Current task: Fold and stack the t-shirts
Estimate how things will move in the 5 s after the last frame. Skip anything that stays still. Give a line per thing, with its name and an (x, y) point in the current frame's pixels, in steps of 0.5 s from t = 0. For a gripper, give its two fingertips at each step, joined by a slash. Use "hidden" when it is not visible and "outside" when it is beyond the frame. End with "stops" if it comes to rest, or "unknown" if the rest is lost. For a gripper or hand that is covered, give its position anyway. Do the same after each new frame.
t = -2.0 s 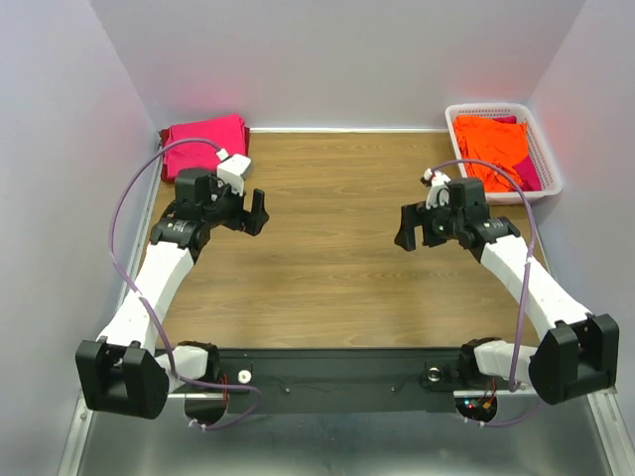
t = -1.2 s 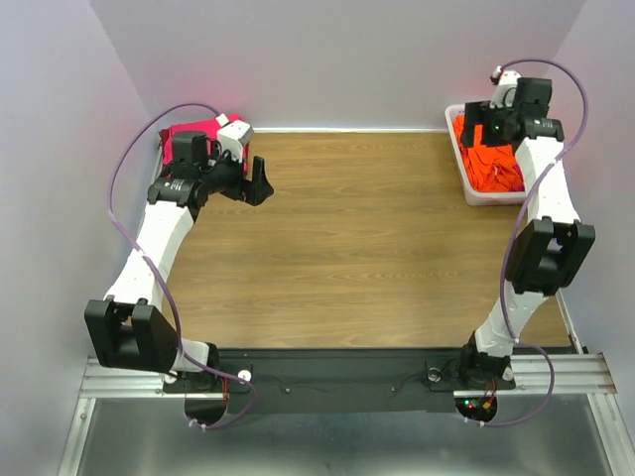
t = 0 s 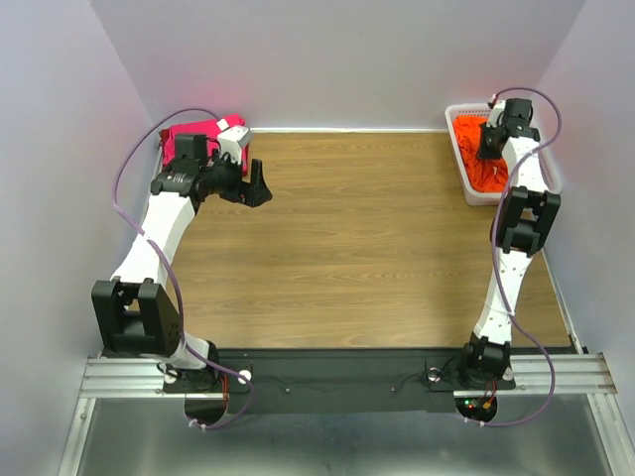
orange t-shirt: (492, 152) (494, 123) (487, 97) (385, 162) (343, 196) (343, 229) (343, 242) (343, 236) (341, 218) (339, 199) (355, 201)
robot's left gripper: (246, 187)/(271, 196) (246, 185)/(270, 194) (241, 183)/(264, 190) (233, 170)/(257, 180) (230, 167)/(255, 176) (250, 193)/(272, 211) (297, 258)/(306, 276) (309, 255)/(309, 255) (273, 195)/(273, 195) (267, 168)/(267, 168) (338, 209)/(338, 209)
robot's right gripper: (479, 156)/(479, 156) (514, 96)/(514, 96) (511, 51)/(511, 51) (401, 107)/(401, 107) (351, 161)/(351, 161) (368, 203)/(389, 200) (377, 256)/(389, 256) (377, 263)/(377, 263) (391, 187)/(391, 187) (401, 140)/(401, 140) (371, 100)/(371, 100)

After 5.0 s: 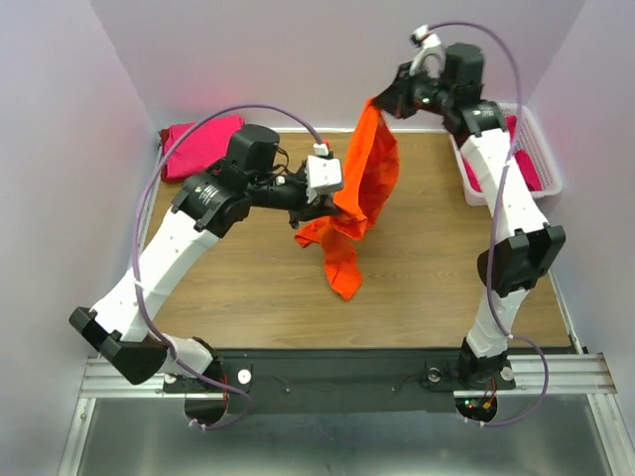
orange t-shirt: (355, 201) (338, 212) (321, 223) (307, 232) (306, 232) (306, 234) (310, 244) stops
robot's left gripper: (339, 209)/(339, 209) (372, 192)/(372, 192) (299, 142)/(299, 142) (265, 161)/(265, 161) (261, 164)/(261, 164) (254, 173)/(254, 173) (228, 228)/(232, 225) (194, 215)/(211, 217) (218, 257)/(226, 274) (232, 250)/(236, 258) (210, 242)/(210, 242)
robot's right gripper: (370, 101)/(370, 101) (318, 157)/(332, 152) (402, 188)/(420, 185) (373, 256)/(386, 250) (371, 278)/(383, 271) (373, 284)/(373, 284) (398, 260)/(398, 260) (388, 245)/(388, 245) (390, 243)/(390, 243) (395, 242)/(395, 242) (408, 239)/(408, 239)

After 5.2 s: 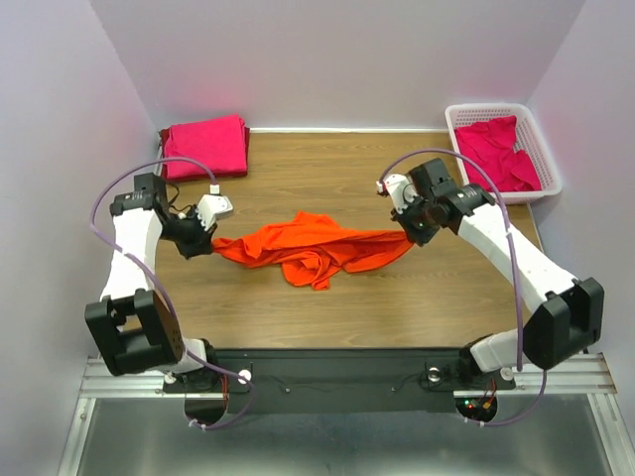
orange t-shirt: (313, 248) (309, 248) (310, 246) (311, 246) (313, 243) (314, 241) (317, 240) stops
robot's left gripper: (212, 250)/(212, 250) (212, 214)/(221, 218) (198, 227)/(206, 236) (235, 240)/(241, 253) (262, 209)/(262, 209) (260, 193)/(268, 197) (237, 184)/(244, 187) (241, 199)/(247, 202) (227, 211)/(235, 216) (238, 213)/(243, 217) (268, 214)/(268, 214)
robot's right gripper: (411, 238)/(411, 238) (386, 222)/(386, 222) (389, 215)/(389, 215) (389, 215)/(389, 215) (391, 215)/(391, 215) (390, 212)/(390, 212) (405, 217)/(405, 217) stops

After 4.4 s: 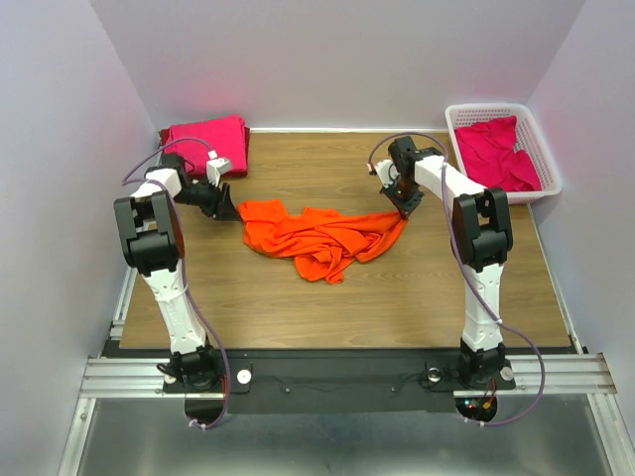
orange t-shirt: (320, 238) (321, 238) (322, 238) (322, 238) (322, 238) (322, 238) (321, 235) (318, 230) (317, 230) (319, 219) (322, 190)
robot's left gripper: (236, 213)/(242, 217) (263, 213)/(263, 213) (276, 213)/(281, 218) (255, 190)/(260, 194) (251, 195)/(258, 200) (259, 200)/(265, 204) (257, 196)/(257, 196) (240, 169)/(240, 169) (243, 187)/(243, 187) (243, 187)/(243, 187) (237, 171)/(237, 171)
robot's right gripper: (404, 218)/(404, 218) (404, 218)/(404, 218) (404, 218)/(404, 218) (404, 217)/(404, 217) (404, 217)/(404, 217) (404, 217)/(404, 217) (407, 216)/(407, 216) (408, 205)/(408, 205) (402, 235)/(406, 232) (405, 227)/(409, 224) (413, 207)/(413, 207)

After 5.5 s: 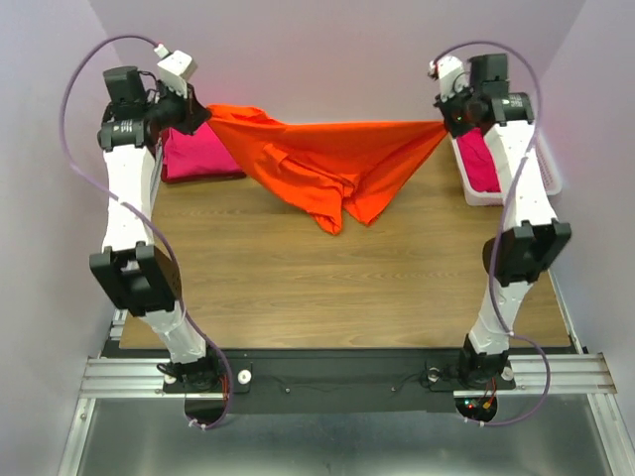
orange t-shirt: (325, 162) (355, 200) (380, 241) (353, 292) (343, 272) (333, 251) (333, 259) (335, 269) stops
robot's left gripper: (209, 111)/(209, 111) (153, 108)/(153, 108) (119, 174)/(119, 174) (214, 238)/(214, 238) (226, 201)/(226, 201) (225, 167)/(225, 167) (230, 188)/(230, 188) (238, 252)/(246, 263) (219, 209)/(228, 215) (241, 247)/(252, 260) (248, 253)/(258, 266)
robot's right gripper: (452, 126)/(452, 126) (560, 73)/(560, 73) (607, 88)/(607, 88) (447, 189)/(447, 189) (421, 180)/(421, 180) (424, 164)/(424, 164) (432, 168)/(432, 168) (433, 212)/(438, 204) (432, 176)/(439, 170) (383, 199)/(388, 193) (375, 199)/(381, 194)

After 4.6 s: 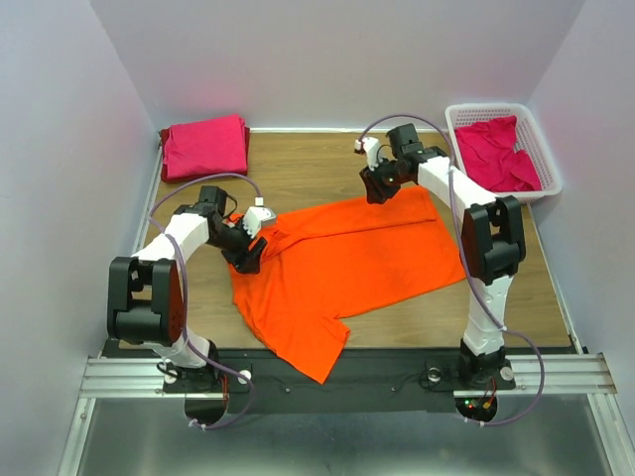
robot's left gripper: (249, 257)/(258, 271) (248, 254)/(255, 264) (261, 259)/(261, 259) (270, 282)/(270, 282) (232, 218)/(245, 231) (218, 220)/(234, 227) (220, 223)/(234, 229) (226, 228)/(232, 230) (230, 226)/(231, 227) (230, 221)/(231, 222) (229, 215)/(230, 215)
robot's right gripper: (368, 201)/(374, 196) (375, 199)/(381, 195) (379, 202)/(384, 198) (380, 202)/(385, 197) (401, 200)/(406, 196) (425, 216)/(430, 211) (427, 212)/(434, 207) (415, 222)/(420, 215) (413, 228)/(417, 222) (418, 221)/(418, 221) (428, 225)/(430, 222)

